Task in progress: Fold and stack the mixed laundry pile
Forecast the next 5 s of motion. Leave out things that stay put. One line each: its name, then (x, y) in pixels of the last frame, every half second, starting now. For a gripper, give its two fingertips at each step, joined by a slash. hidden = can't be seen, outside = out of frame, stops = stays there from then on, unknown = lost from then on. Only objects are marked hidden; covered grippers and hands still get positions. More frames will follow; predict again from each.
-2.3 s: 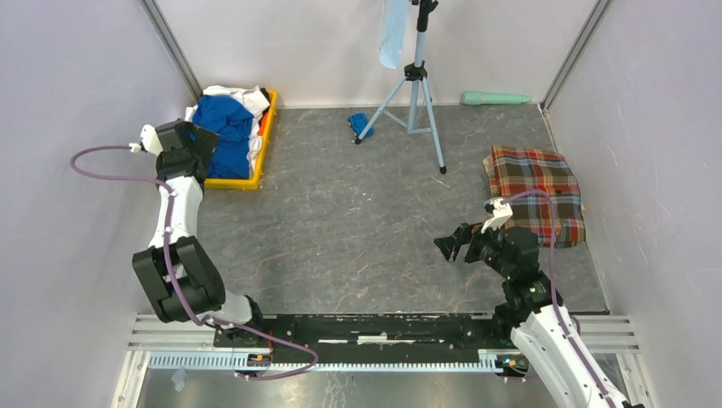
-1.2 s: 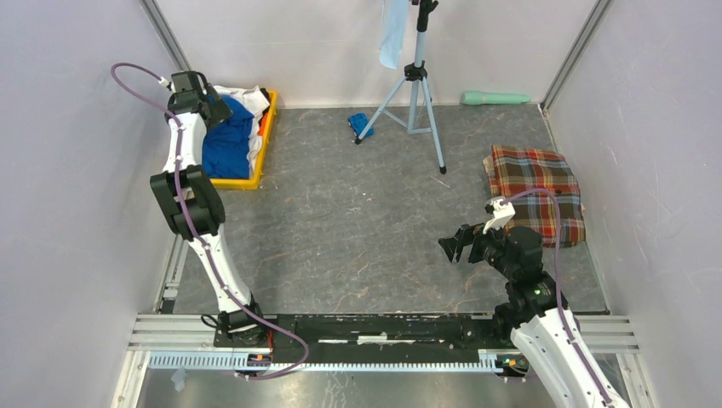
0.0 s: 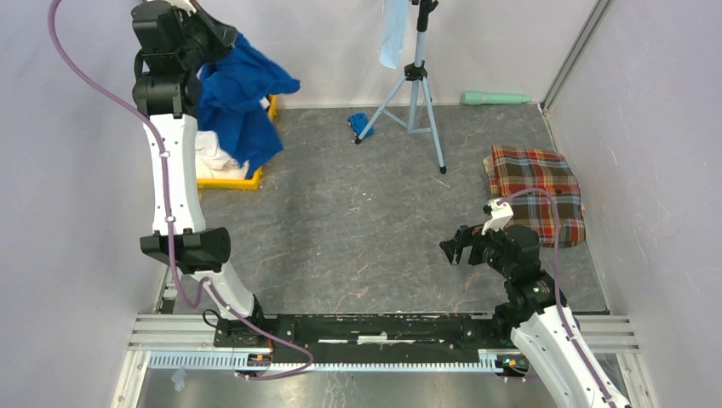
blue panda-print T-shirt: (240, 101) (293, 165) (326, 205) (318, 210) (301, 208) (300, 213) (298, 218) (298, 218) (301, 215) (291, 205) (279, 207)
robot's left gripper: (237, 29)/(237, 29) (262, 66)/(262, 66) (354, 199)/(355, 199) (267, 154)/(267, 154) (288, 165)/(288, 165) (233, 220)/(261, 205) (277, 209)/(302, 207) (311, 218)/(327, 220) (318, 212)/(318, 212) (223, 156)/(223, 156) (198, 131)/(198, 131)
robot's right gripper: (440, 243)/(466, 236) (439, 240)/(465, 234) (438, 238)/(463, 231) (436, 238)/(459, 234) (425, 234)/(445, 227) (385, 261)/(403, 248) (404, 245)/(428, 236) (423, 252)/(449, 246) (423, 255)/(449, 249) (383, 253)/(405, 242) (336, 263)/(352, 243)

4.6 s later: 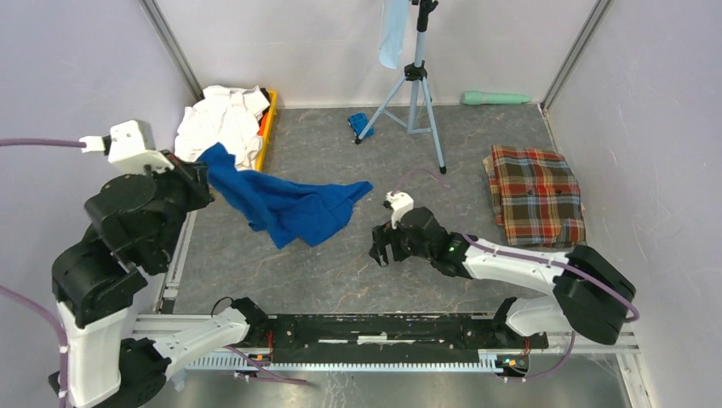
blue panda-print T-shirt: (288, 203) (276, 208) (275, 206) (276, 204) (276, 203) (276, 203) (277, 206) (289, 210) (320, 212) (353, 215) (361, 234)
robot's left gripper: (208, 161)/(208, 161) (195, 124)/(195, 124) (191, 120)/(191, 120) (200, 117)/(200, 117) (199, 116)/(199, 116) (200, 116)/(200, 116) (201, 130)/(201, 130) (211, 135)/(211, 135) (204, 123)/(204, 123) (180, 97)/(180, 97) (305, 114)/(305, 114)
robot's right gripper: (370, 252)/(391, 239) (332, 261)/(348, 241) (311, 281)/(322, 260) (292, 283)/(304, 265) (281, 275)/(292, 262) (292, 261)/(292, 261) (348, 247)/(348, 247) (394, 202)/(394, 202) (482, 142)/(482, 142) (569, 116)/(569, 116) (454, 144)/(454, 144)

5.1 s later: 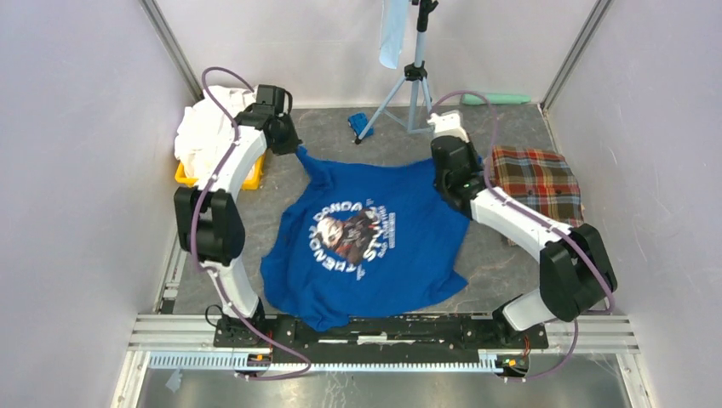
blue panda-print T-shirt: (363, 239) (372, 223) (378, 184) (378, 289) (390, 278) (385, 246) (375, 235) (373, 234) (371, 233) stops
robot's left gripper: (299, 149)/(299, 149) (293, 130)/(293, 130) (230, 108)/(230, 108) (121, 236)/(121, 236) (265, 71)/(265, 71) (306, 172)/(327, 160) (296, 159)/(322, 150) (304, 212)/(328, 209) (281, 211)/(304, 204) (274, 204)/(302, 197) (270, 208)/(302, 205)
robot's right gripper: (474, 151)/(474, 151) (472, 157)/(472, 157) (573, 117)/(573, 117) outside (523, 111)/(523, 111) (464, 181)/(483, 181) (444, 194)/(461, 192) (425, 231)/(439, 227) (411, 221)/(425, 217) (413, 216)/(428, 212) (449, 179)/(464, 178)

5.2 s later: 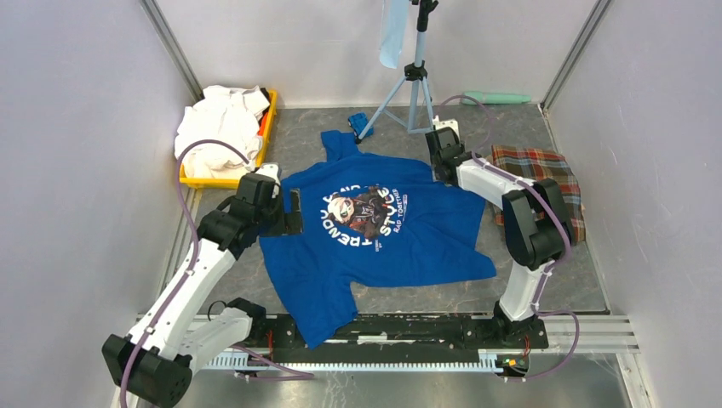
robot's left gripper: (269, 224)/(301, 223) (271, 225)/(303, 223) (272, 224)/(304, 222) (273, 224)/(305, 223) (270, 227)/(302, 225) (287, 246)/(316, 243) (294, 242)/(320, 238) (310, 202)/(329, 198) (305, 200)/(319, 195) (306, 179)/(319, 174) (282, 185)/(311, 176)
robot's right gripper: (446, 173)/(459, 171) (452, 181)/(464, 178) (464, 171)/(477, 168) (473, 153)/(485, 150) (468, 160)/(485, 159) (447, 233)/(461, 232) (454, 210)/(466, 211) (456, 195)/(469, 197) (455, 193)/(467, 195) (454, 172)/(466, 174) (457, 163)/(477, 166)

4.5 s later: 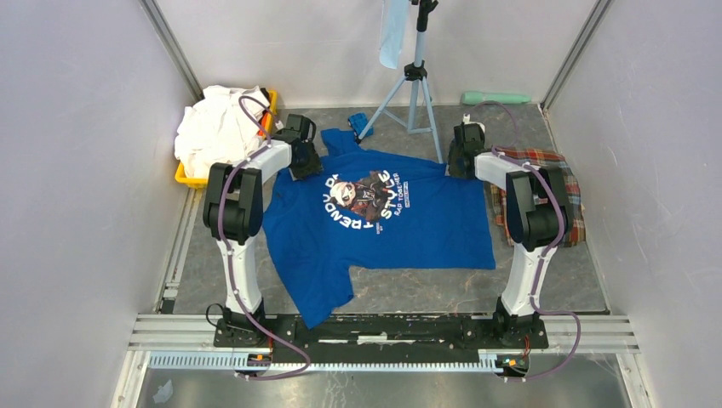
robot's left gripper: (306, 179)/(319, 174) (281, 187)/(309, 178) (286, 253)/(309, 246) (295, 307)/(313, 305) (296, 321)/(310, 320) (296, 321)/(309, 321) (297, 322)/(308, 322) (306, 316)/(327, 317) (305, 318)/(322, 318) (315, 320)/(318, 320) (323, 305)/(323, 305)
robot's right gripper: (455, 172)/(467, 174) (457, 165)/(477, 167) (440, 225)/(461, 224) (442, 229)/(462, 228) (443, 232)/(464, 231) (443, 233)/(464, 232) (444, 237)/(464, 236) (444, 237)/(464, 236) (445, 239)/(464, 238) (446, 240)/(466, 239) (468, 245)/(489, 249)

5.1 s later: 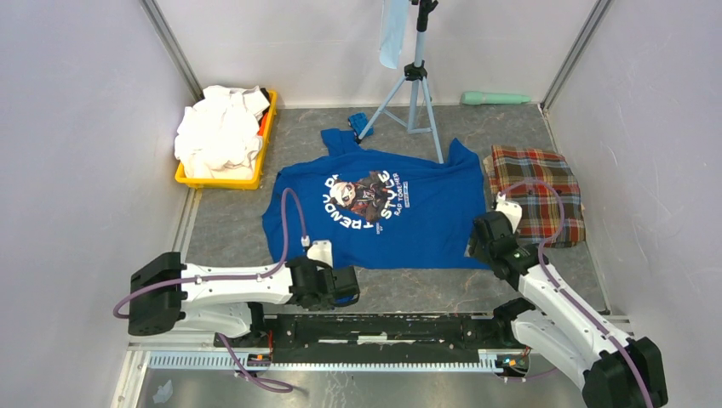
blue panda-print T-shirt: (370, 215) (370, 215) (370, 215) (373, 212) (376, 209) (377, 200) (373, 197) stops
robot's left gripper: (323, 302)/(323, 302) (318, 296)/(318, 296) (314, 296)/(314, 296) (307, 272)/(307, 272) (301, 255)/(301, 255) (300, 213)/(300, 213) (300, 194)/(300, 194) (306, 187)/(306, 187) (301, 184)/(301, 184) (276, 185)/(307, 179) (266, 246)/(288, 235)
robot's right gripper: (473, 247)/(493, 253) (483, 264)/(493, 267) (486, 262)/(486, 262) (488, 257)/(488, 257) (489, 254)/(489, 254) (488, 231)/(488, 231) (487, 220)/(487, 220) (483, 218)/(483, 218) (480, 210)/(480, 210) (466, 198)/(489, 205) (464, 232)/(483, 237)

